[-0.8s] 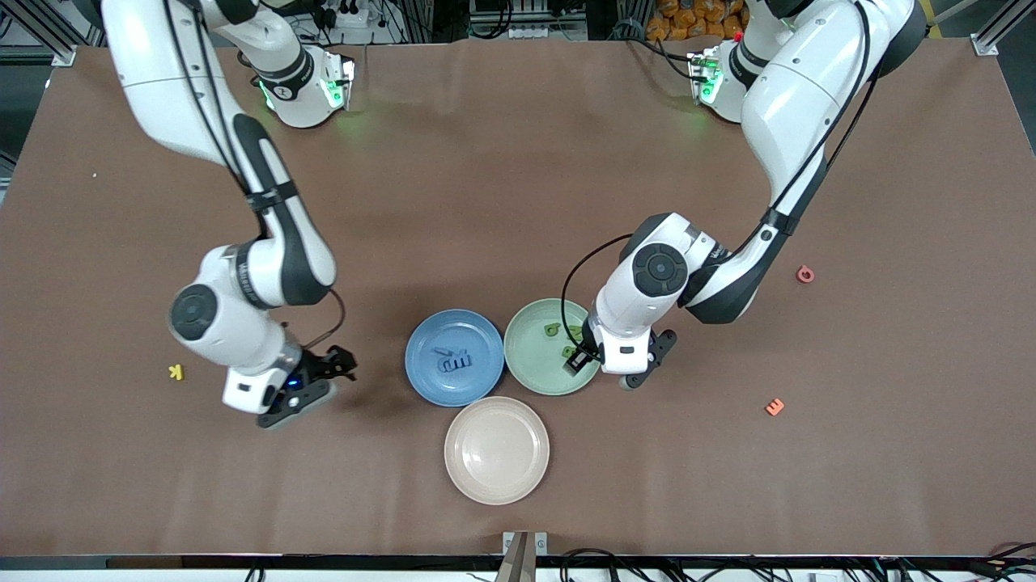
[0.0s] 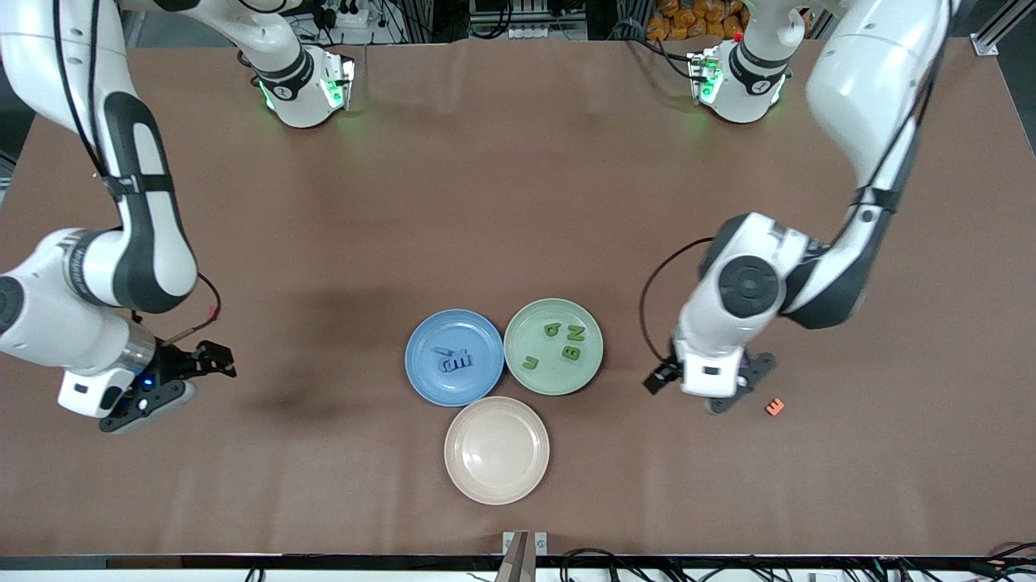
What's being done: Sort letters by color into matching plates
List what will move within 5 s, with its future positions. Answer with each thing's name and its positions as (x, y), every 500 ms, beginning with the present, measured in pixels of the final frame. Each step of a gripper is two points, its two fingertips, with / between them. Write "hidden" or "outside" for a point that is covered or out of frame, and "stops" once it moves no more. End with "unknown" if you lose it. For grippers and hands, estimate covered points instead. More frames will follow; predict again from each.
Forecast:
robot's left gripper: (659, 385)/(694, 354) (727, 371)/(770, 345) (763, 324)/(813, 305) (788, 283)/(841, 269) (812, 257)/(867, 244) (872, 260)/(935, 252) (887, 220)/(953, 215) (896, 207)/(965, 208) (890, 214)/(960, 215) stops
robot's right gripper: (185, 397)/(231, 372) (136, 353)/(187, 332) (93, 299)/(147, 287) (101, 261)/(160, 263) (72, 244)/(135, 248) (74, 247)/(136, 252) (91, 258)/(152, 263) stops

